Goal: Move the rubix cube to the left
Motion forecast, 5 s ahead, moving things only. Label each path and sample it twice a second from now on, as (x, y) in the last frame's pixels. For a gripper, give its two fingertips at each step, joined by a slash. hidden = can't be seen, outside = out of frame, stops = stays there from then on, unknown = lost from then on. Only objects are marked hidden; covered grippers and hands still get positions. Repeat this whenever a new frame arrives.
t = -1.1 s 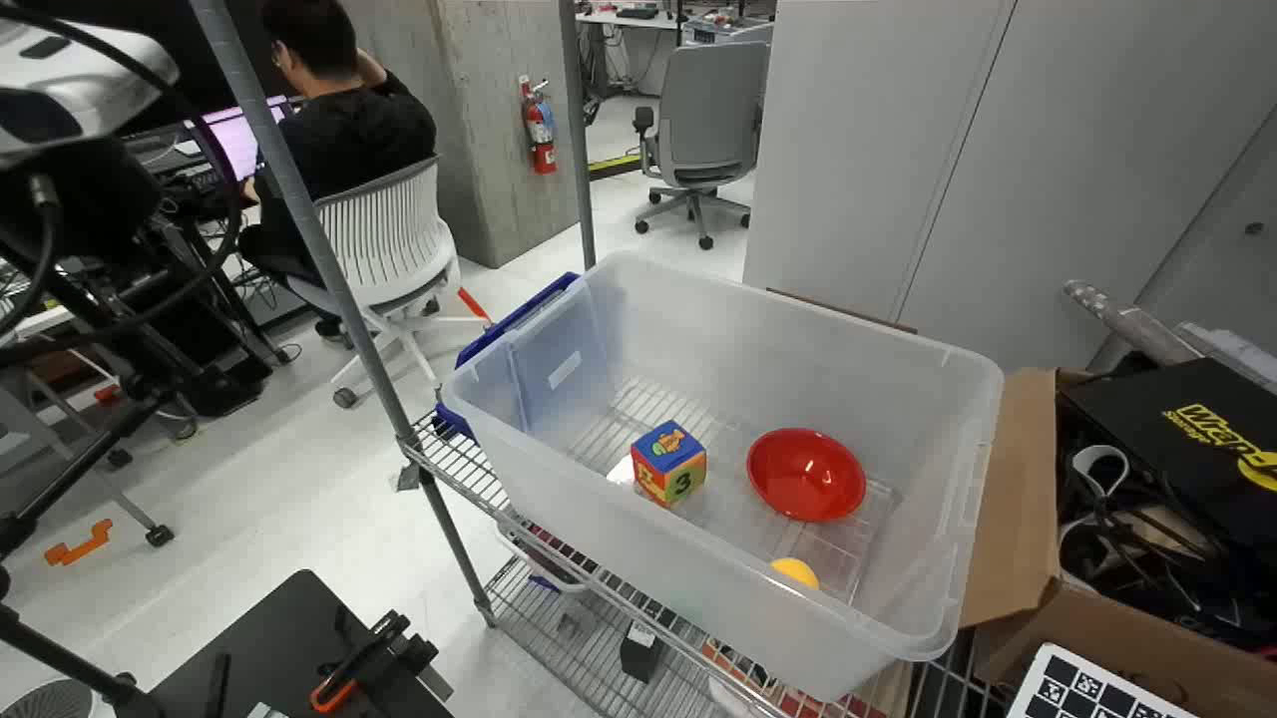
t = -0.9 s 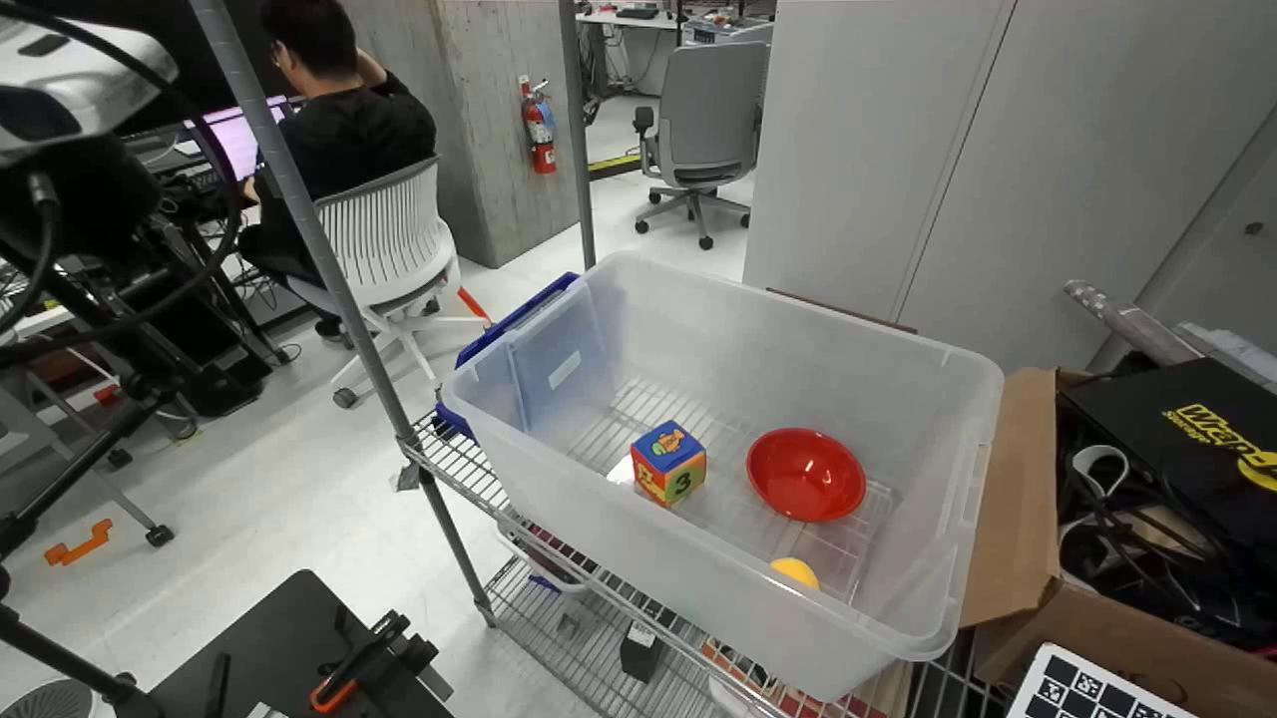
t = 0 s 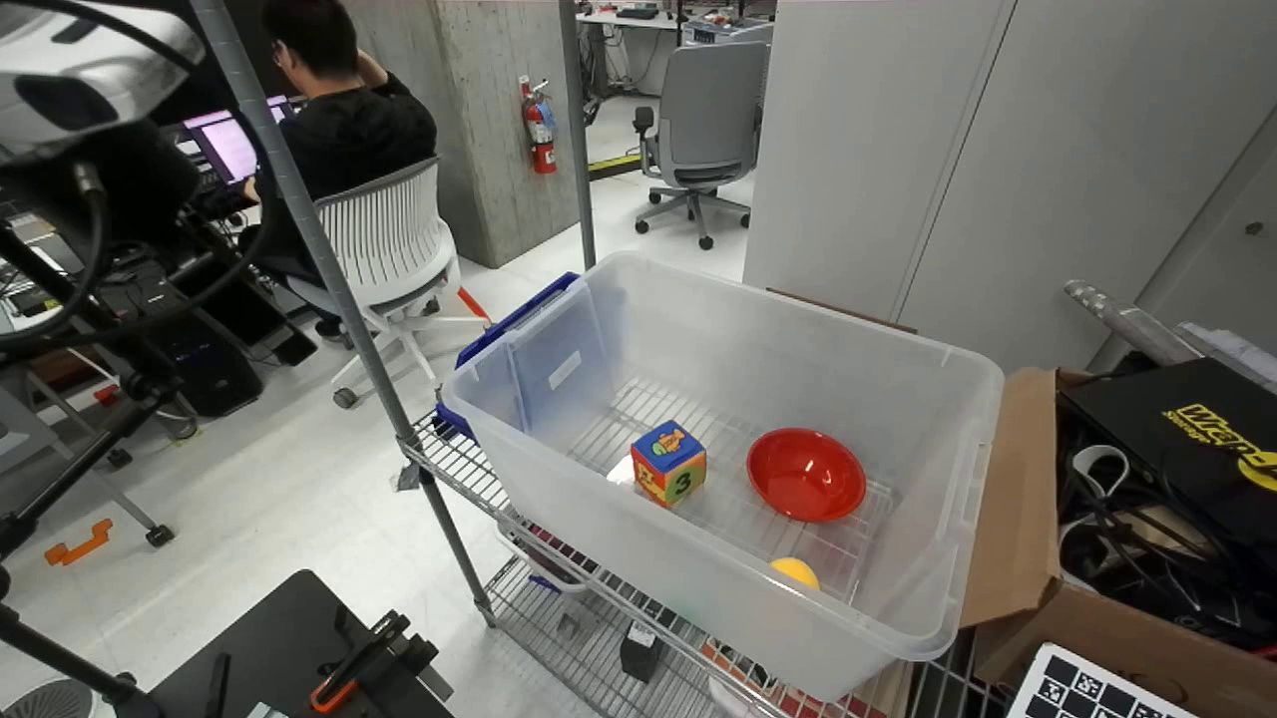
colorful number cube: (668, 463) (668, 463) (668, 463) (668, 463) (668, 463) (680, 466) (704, 465) (699, 444) (619, 399) (581, 440) (590, 447)
gripper: (300, 355)/(261, 304) (538, 300)/(490, 251) (690, 301)/(650, 246) (699, 415)/(684, 360) (658, 467)/(650, 419) (685, 487)/(671, 444) (715, 487)/(705, 463) (712, 461)/(712, 461) (637, 407)/(637, 407) (591, 460)/(591, 460) (600, 465)/(600, 465)

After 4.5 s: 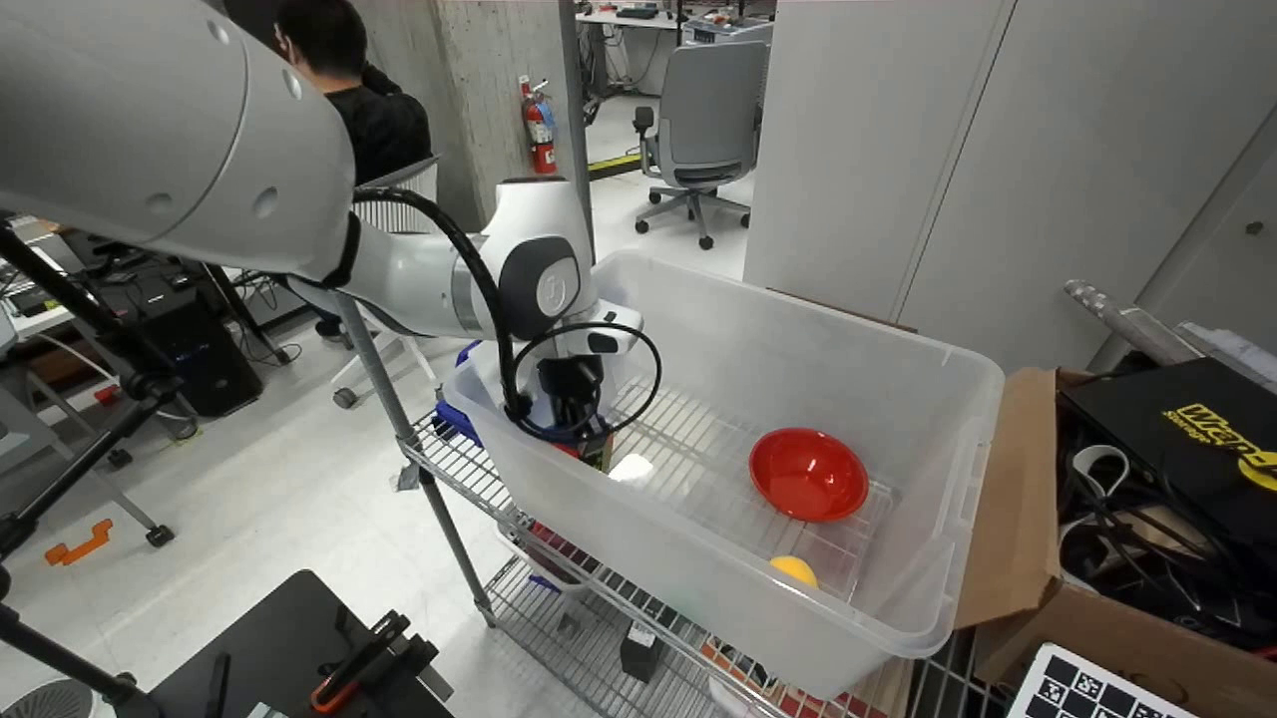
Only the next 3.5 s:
colorful number cube: (579, 443) (591, 447) (604, 452) (612, 454) (607, 451) stops
gripper: (591, 464)/(591, 464) (601, 464)/(601, 464) (623, 458)/(623, 458) (630, 473)/(629, 472) (620, 476)/(608, 456) (619, 473)/(600, 443) (619, 449)/(592, 414) (598, 411)/(569, 374)

